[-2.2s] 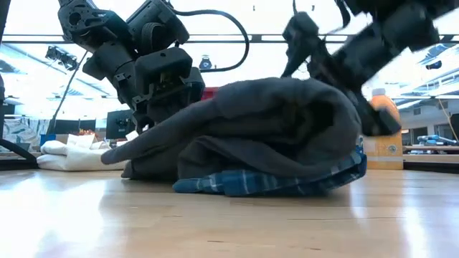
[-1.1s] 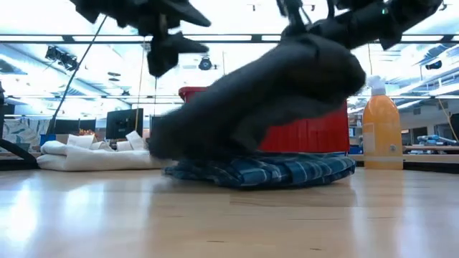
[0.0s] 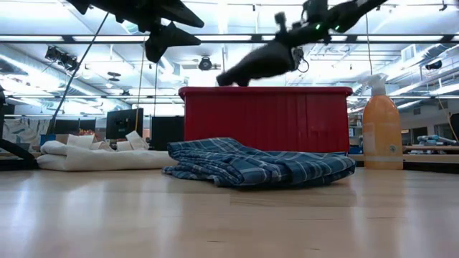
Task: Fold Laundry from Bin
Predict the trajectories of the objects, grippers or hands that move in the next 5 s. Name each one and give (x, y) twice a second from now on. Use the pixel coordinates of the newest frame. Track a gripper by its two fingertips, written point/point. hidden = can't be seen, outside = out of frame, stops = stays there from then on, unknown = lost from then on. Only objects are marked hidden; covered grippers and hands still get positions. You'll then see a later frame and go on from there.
folded dark gray garment: (260, 64) (268, 91) hidden hidden hidden hidden hidden hidden hidden hidden hidden
folded blue plaid garment: (258, 164) (258, 164) (258, 164) (258, 164) (258, 164) (258, 164) (258, 164) (257, 164) (256, 159) (254, 136) (246, 80)
robot's left gripper: (202, 42)/(204, 25) (199, 53)/(203, 39) (197, 57)/(201, 44) (195, 66)/(199, 53) (190, 114)/(197, 103) (184, 119)/(191, 106) (171, 176)/(177, 174) (175, 180)/(182, 179) (176, 180)/(182, 179) (166, 135)/(169, 131) (189, 37)/(193, 26)
robot's right gripper: (263, 43)/(263, 45) (260, 101)/(262, 103) (274, 97)/(284, 107) (274, 58)/(289, 73) (264, 32)/(275, 58) (259, 90)/(277, 120) (258, 135)/(281, 154) (239, 148)/(262, 171) (234, 143)/(243, 154) (240, 111)/(241, 113) (249, 50)/(250, 52)

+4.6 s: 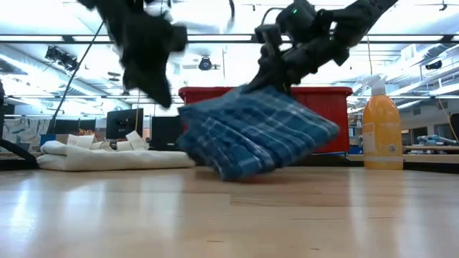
folded blue plaid garment: (253, 132) (245, 67) hidden hidden hidden hidden hidden hidden hidden hidden hidden
robot's left gripper: (167, 114)/(171, 109) (190, 36)/(194, 25) (191, 41)/(196, 32) (185, 50)/(189, 42) (188, 46)/(193, 37) (152, 20)/(154, 6) (140, 50)/(143, 37) (140, 46)/(143, 33) (139, 54)/(142, 43) (138, 59)/(140, 54) (135, 70)/(136, 68)
robot's right gripper: (242, 96)/(243, 98) (251, 44)/(252, 45) (254, 53)/(254, 54) (265, 99)/(272, 109) (286, 74)/(298, 83) (325, 18)/(335, 30) (356, 18)/(362, 40) (366, 58)/(373, 81) (353, 77)/(358, 100) (348, 93)/(357, 112) (347, 98)/(353, 111)

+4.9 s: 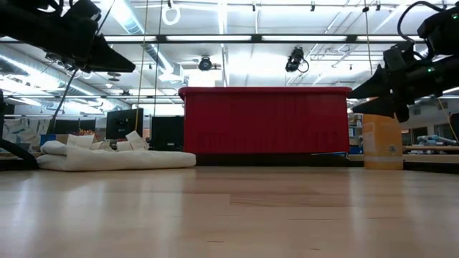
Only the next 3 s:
robot's left gripper: (135, 70)/(136, 68) (133, 76)/(134, 75) (125, 64)/(127, 60) (128, 95)/(129, 93) (126, 79)/(127, 74) stops

